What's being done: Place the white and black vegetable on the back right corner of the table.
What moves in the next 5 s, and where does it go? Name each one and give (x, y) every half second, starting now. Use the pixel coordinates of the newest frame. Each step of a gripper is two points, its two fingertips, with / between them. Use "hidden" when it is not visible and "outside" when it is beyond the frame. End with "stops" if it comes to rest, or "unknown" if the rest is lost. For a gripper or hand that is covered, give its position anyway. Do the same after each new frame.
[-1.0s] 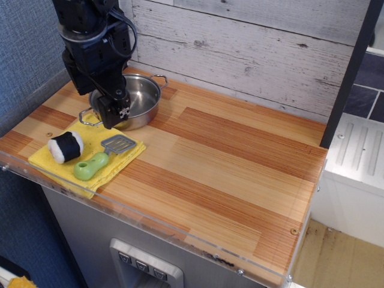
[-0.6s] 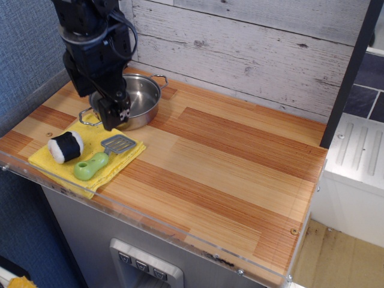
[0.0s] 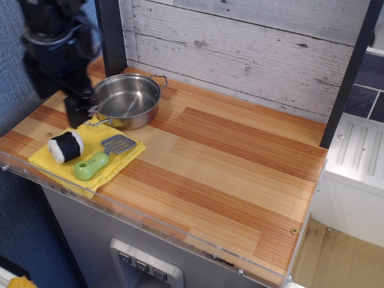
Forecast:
black and white plush sushi roll: (65, 147) (65, 147) (65, 147) (65, 147) (62, 139) (59, 129) (80, 116) (138, 100) (196, 83) (229, 102) (244, 113)
black robot gripper: (47, 96)/(77, 125) (38, 115)/(67, 143) (49, 129)/(78, 155) (42, 132)/(72, 159) (40, 127)/(66, 150) (43, 122)/(63, 139) (68, 112)/(85, 125) (126, 94)/(143, 109) (184, 76)/(201, 93) (216, 94)/(234, 113) (229, 104)/(248, 125)

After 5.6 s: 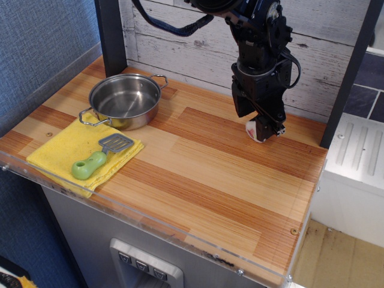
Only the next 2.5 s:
black robot gripper: (245, 115)/(265, 139) (237, 107)/(260, 136) (217, 73)/(243, 106) (213, 65)/(240, 98) stops

